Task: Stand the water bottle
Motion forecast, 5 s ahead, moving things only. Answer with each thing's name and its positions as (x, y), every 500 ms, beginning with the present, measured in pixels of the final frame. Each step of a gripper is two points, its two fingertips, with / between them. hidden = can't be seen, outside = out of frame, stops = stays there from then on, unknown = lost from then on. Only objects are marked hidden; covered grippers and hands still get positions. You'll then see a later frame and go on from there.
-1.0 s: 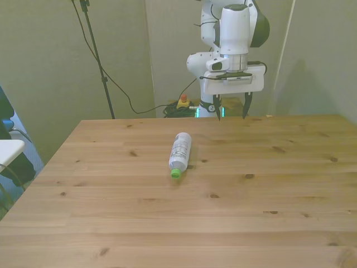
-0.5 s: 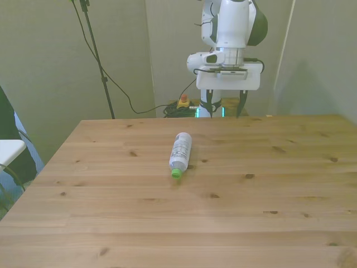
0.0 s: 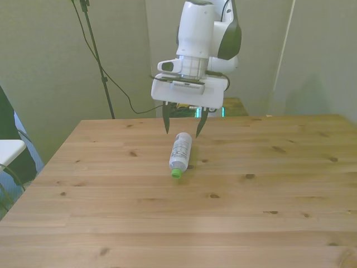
white bottle with green cap: (180, 154) (180, 154) (180, 154) (180, 154) (181, 154) (189, 156) (202, 144) (203, 145) (196, 164) (189, 179) (184, 187)
gripper: (169, 131)/(195, 135) (162, 164)/(188, 168) (164, 173)/(190, 176) (165, 175)/(188, 179) (170, 176)/(184, 178) (176, 175)/(183, 176) (182, 144)/(189, 147) (188, 137)/(195, 140) (183, 155)/(190, 160) (174, 159)/(180, 164) (172, 164)/(178, 171)

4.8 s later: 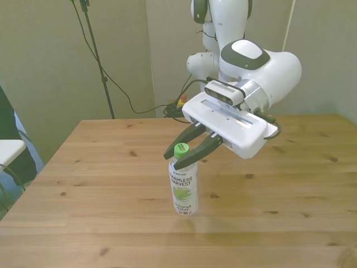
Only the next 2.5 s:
white bottle with green cap: (184, 181) (184, 196) (185, 199) (187, 201) stops
gripper: (171, 157)/(177, 163) (172, 173)/(178, 180) (174, 179)/(180, 186) (175, 178)/(184, 188) (188, 169)/(203, 183) (205, 132)/(234, 143)

